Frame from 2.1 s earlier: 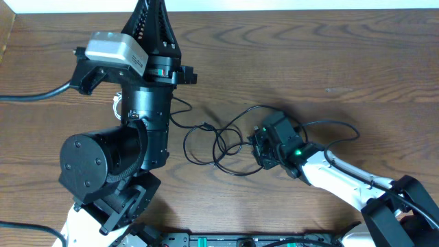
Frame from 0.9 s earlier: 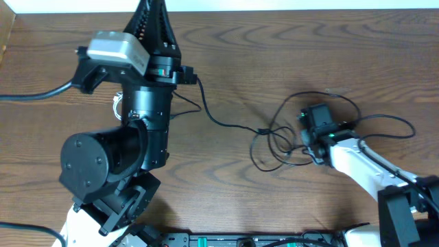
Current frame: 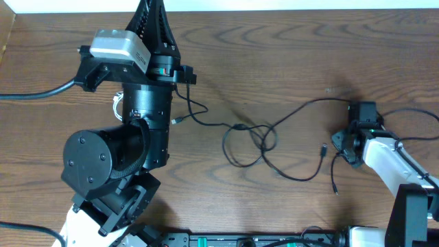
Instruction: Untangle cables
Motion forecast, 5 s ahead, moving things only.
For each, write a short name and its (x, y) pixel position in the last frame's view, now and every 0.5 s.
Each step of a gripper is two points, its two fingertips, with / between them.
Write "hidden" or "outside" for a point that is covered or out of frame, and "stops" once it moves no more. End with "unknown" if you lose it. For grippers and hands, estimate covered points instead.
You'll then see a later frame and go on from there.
thick black USB cable: (214, 120) (212, 121) (210, 122) (211, 121) (208, 123) (209, 122) (209, 122) (211, 126) (214, 133) (222, 136) (223, 140)
thin black cable: (319, 141) (316, 142) (313, 143) (310, 141) (310, 141) (310, 141) (310, 141) (310, 141) (309, 141) (308, 142) (306, 143)
robot's left gripper: outside outside outside outside outside outside outside outside (184, 21)/(186, 22) (202, 59)/(204, 60) (228, 108)/(241, 116)
robot's right gripper: (344, 145)/(347, 148) (299, 120)/(311, 124) (271, 122)/(290, 121) (257, 129)/(273, 123) (256, 131)/(268, 126) (254, 135)/(263, 129) (249, 140)/(258, 133) (246, 143)/(250, 139) (247, 139)/(247, 139) (252, 134)/(252, 134) (250, 136)/(250, 136)

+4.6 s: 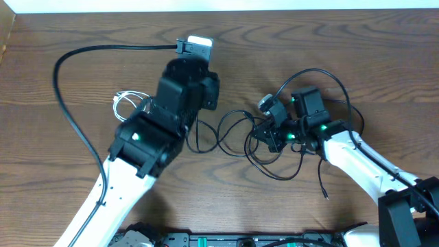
thick black USB cable: (223, 136) (223, 140) (223, 144) (223, 141) (224, 139) (232, 142) (240, 145) (244, 145) (233, 130) (233, 122) (230, 120)
robot's left gripper: (204, 64)/(205, 65) (228, 113)/(242, 121) (234, 120)/(238, 124) (230, 100)/(230, 101) (212, 108)/(226, 113) (218, 130)/(232, 133) (227, 136)/(241, 140) (236, 134)/(237, 134) (225, 109)/(226, 109) (213, 99)/(214, 100) (207, 98)/(208, 98)
robot's right gripper: (252, 134)/(252, 134) (251, 136)/(251, 136) (252, 135)/(252, 135) (250, 138)/(250, 138) (253, 133)/(253, 133) (265, 130)/(265, 130) (266, 132)/(266, 132) (272, 135)/(272, 135) (279, 147)/(279, 147) (268, 152)/(279, 154) (250, 147)/(259, 148)

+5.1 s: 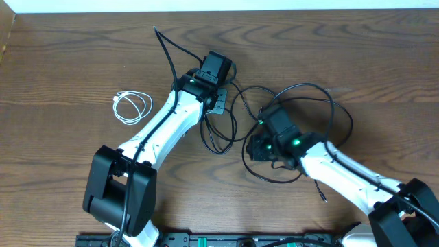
thin black cable: (302, 141) (302, 141) (302, 141) (304, 142) (309, 137) (315, 131) (325, 128) (351, 129) (355, 131) (350, 135) (339, 137)
robot's left gripper: (207, 98)/(208, 98) (207, 98)/(208, 98) (207, 98)/(208, 98) (207, 98)/(208, 98) (206, 98)/(208, 99) (206, 98)/(207, 99) (206, 98)/(207, 99) (206, 98)/(207, 99) (206, 98)/(207, 99) (206, 98)/(207, 98) (216, 101)/(217, 101)
robot's right gripper: (247, 149)/(258, 149) (247, 175)/(261, 171) (252, 178)/(260, 175) (256, 184)/(264, 181) (257, 184)/(257, 184) (273, 147)/(273, 147) (317, 129)/(317, 129) (356, 134)/(356, 134) (347, 145)/(347, 145) (315, 143)/(315, 143) (288, 147)/(288, 147)

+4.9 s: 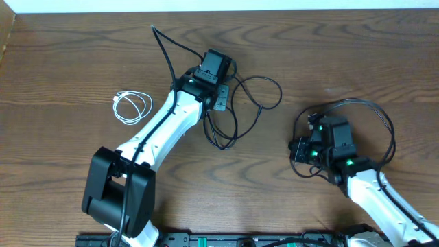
thick black USB cable: (234, 113) (239, 121) (244, 130) (244, 130) (242, 128) (240, 126) (240, 126) (239, 126) (239, 126) (238, 125) (236, 121)
robot's left gripper: (212, 95)/(213, 95) (214, 117)/(241, 125) (198, 106)/(227, 117) (193, 94)/(225, 105) (215, 130)/(242, 145) (224, 137)/(245, 158) (226, 144)/(245, 168) (227, 148)/(245, 174) (231, 140)/(248, 167) (230, 142)/(246, 168) (236, 154)/(238, 157)

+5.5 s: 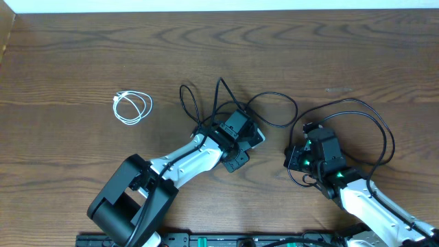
thick black USB cable: (234, 117) (234, 117) (234, 117) (232, 115) (228, 112) (206, 97) (195, 104) (194, 113) stops
robot's left gripper: (237, 155)/(237, 156) (237, 155)/(238, 156) (237, 155)/(238, 156) (237, 155)/(238, 156) (237, 136)/(237, 137) (198, 63)/(200, 64) (152, 69)/(153, 69) (189, 113)/(190, 113) (200, 139)/(205, 139) (191, 138)/(208, 138) (187, 135)/(210, 135)
robot's right gripper: (286, 151)/(286, 151) (286, 151)/(286, 151) (284, 150)/(288, 152) (273, 147)/(299, 154) stops

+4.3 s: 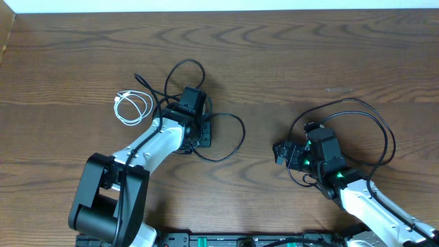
thick black USB cable: (196, 115) (196, 116) (195, 117) (195, 116) (194, 115) (199, 109) (205, 101) (145, 64) (103, 91) (110, 103) (113, 104)
robot's left gripper: (194, 139)/(208, 139) (190, 138)/(207, 138) (187, 130)/(211, 130) (181, 136)/(205, 137) (189, 137)/(206, 138) (197, 136)/(198, 136) (202, 102)/(203, 102) (129, 37)/(131, 37) (84, 91)/(85, 90) (66, 91)/(98, 77) (37, 71)/(72, 48)

